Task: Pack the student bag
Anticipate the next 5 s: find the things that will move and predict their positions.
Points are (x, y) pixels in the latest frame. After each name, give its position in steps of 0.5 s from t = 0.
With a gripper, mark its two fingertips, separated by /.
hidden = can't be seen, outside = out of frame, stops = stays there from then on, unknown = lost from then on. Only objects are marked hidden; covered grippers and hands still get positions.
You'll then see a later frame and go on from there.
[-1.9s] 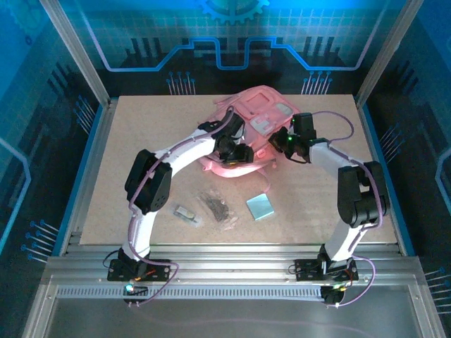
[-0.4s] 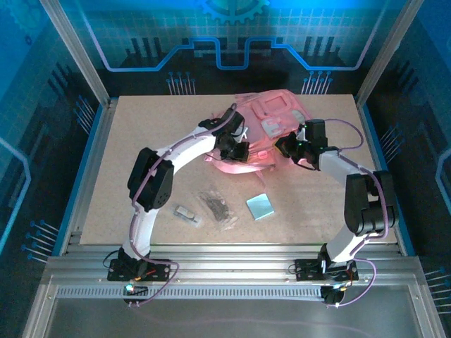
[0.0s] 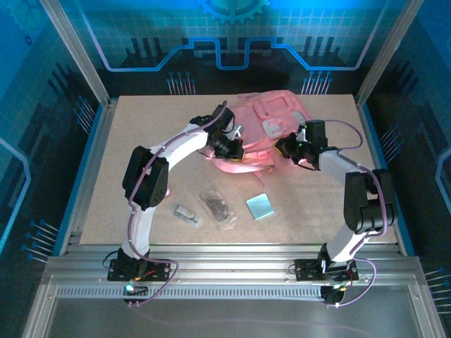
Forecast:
robot's left gripper: (240, 158)/(240, 158) (232, 158)/(233, 158) (207, 160)/(211, 159) (238, 152)/(247, 150) (247, 150)/(255, 149) (249, 152)/(252, 151) (250, 153)/(250, 153) (231, 160)/(231, 160) (237, 154)/(246, 152) (260, 152)/(264, 154) (246, 159)/(255, 164)
robot's right gripper: (276, 146)/(276, 146) (275, 147)/(275, 147) (288, 142)/(288, 143) (286, 142)/(286, 142) (285, 141)/(286, 142) (285, 141)/(286, 142) (286, 143)/(287, 144) (292, 143)/(292, 144) stops

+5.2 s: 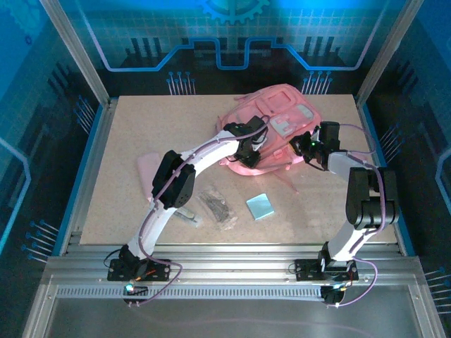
robot's left gripper: (244, 160)/(251, 164) (241, 161)/(241, 161) (225, 158)/(226, 158) (231, 163)/(231, 163) (232, 163)/(232, 163) (232, 163)/(232, 163) (232, 163)/(232, 163) (228, 162)/(230, 162) (231, 151)/(240, 152) (241, 156)/(249, 155) (246, 155)/(253, 154)
robot's right gripper: (289, 142)/(290, 143) (291, 143)/(291, 143) (292, 143)/(293, 144) (293, 135)/(299, 144) (267, 148)/(273, 157) (266, 153)/(273, 163) (264, 151)/(270, 159) (264, 146)/(264, 146) (262, 138)/(262, 138) stops

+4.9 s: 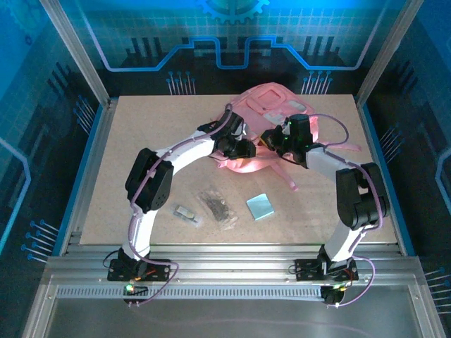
robot's left gripper: (245, 156)/(253, 155) (249, 152)/(255, 150) (251, 149)/(255, 147) (252, 147)/(257, 145) (257, 146)/(257, 146) (245, 143)/(245, 143) (239, 150)/(239, 150) (206, 153)/(206, 153) (225, 139)/(232, 138) (242, 147)/(251, 149) (248, 151)/(256, 153)
robot's right gripper: (260, 136)/(261, 137) (261, 134)/(262, 134) (261, 133)/(262, 133) (262, 131)/(262, 132) (264, 131)/(264, 132) (263, 135)/(264, 136) (262, 140)/(262, 140) (273, 135)/(273, 136) stops

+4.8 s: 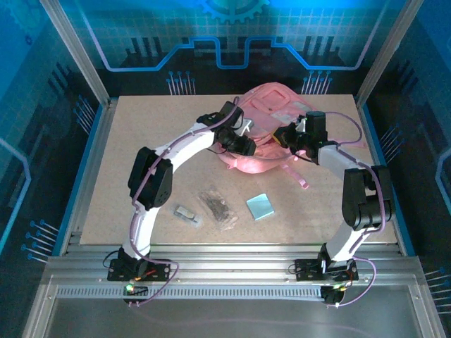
pink backpack: (268, 127) (268, 127) (262, 128) (261, 129) (267, 131) (267, 132) (268, 132) (267, 131) (259, 133) (253, 133) (254, 131)
robot's left gripper: (244, 151)/(252, 153) (254, 156)/(254, 156) (241, 151)/(242, 151) (243, 156)/(243, 156) (265, 158)/(265, 158) (264, 161)/(264, 161) (263, 168)/(263, 168) (230, 152)/(230, 152) (241, 159)/(241, 159) (264, 159)/(264, 159) (254, 165)/(254, 165)
robot's right gripper: (273, 134)/(273, 134) (273, 135)/(273, 135) (272, 135)/(273, 136) (275, 124)/(279, 131) (272, 135)/(278, 148) (274, 151)/(282, 164) (268, 156)/(268, 157) (272, 155)/(273, 156) (281, 141)/(285, 145) (282, 140)/(292, 152) (273, 150)/(274, 151)

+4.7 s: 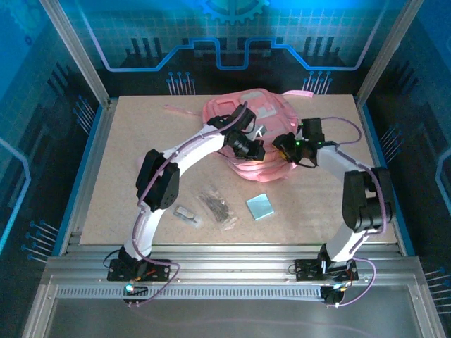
clear plastic bag of dark items: (218, 208) (218, 208) (218, 208) (218, 208) (218, 208) (218, 208) (218, 208) (221, 207) (227, 190) (252, 176) (276, 161)
robot's left gripper: (263, 160)/(263, 160) (230, 161)/(230, 161) (221, 142)/(222, 142) (205, 138)/(218, 134) (200, 161)/(214, 156) (167, 155)/(185, 141) (168, 156)/(183, 141) (170, 153)/(185, 137) (180, 152)/(195, 138) (223, 144)/(239, 137) (235, 137)/(251, 134)
robot's right gripper: (274, 144)/(279, 151) (274, 148)/(274, 148) (273, 142)/(273, 142) (274, 138)/(283, 146) (248, 171)/(266, 174) (209, 210)/(229, 196) (208, 216)/(224, 198) (214, 208)/(222, 201) (220, 190)/(228, 187) (271, 152)/(274, 152) (287, 151)/(287, 151)

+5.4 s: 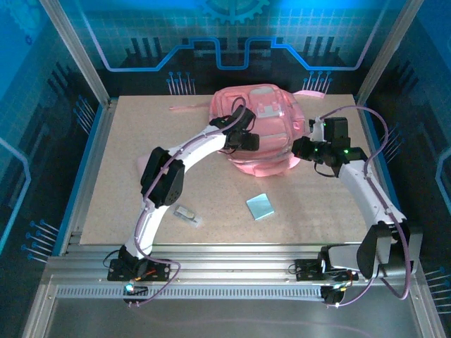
clear plastic bag of dark items: (296, 150) (296, 151) (298, 151) (309, 150) (302, 155) (294, 154) (286, 150) (275, 150) (267, 143) (260, 136) hidden
robot's left gripper: (234, 145)/(252, 145) (225, 145)/(243, 146) (237, 144)/(237, 144) (240, 130)/(240, 130) (242, 120)/(242, 120) (242, 120)/(242, 120) (242, 122)/(243, 122) (244, 123)/(244, 122) (255, 120)/(255, 120) (253, 126)/(253, 126) (232, 134)/(237, 127)
robot's right gripper: (293, 147)/(293, 147) (293, 149)/(294, 149) (294, 150)/(295, 150) (312, 148)/(312, 148) (304, 154)/(304, 154) (287, 150)/(287, 150) (289, 142)/(290, 142) (273, 153)/(274, 154) (261, 135)/(261, 135) (262, 124)/(264, 137) (267, 138)/(275, 149)

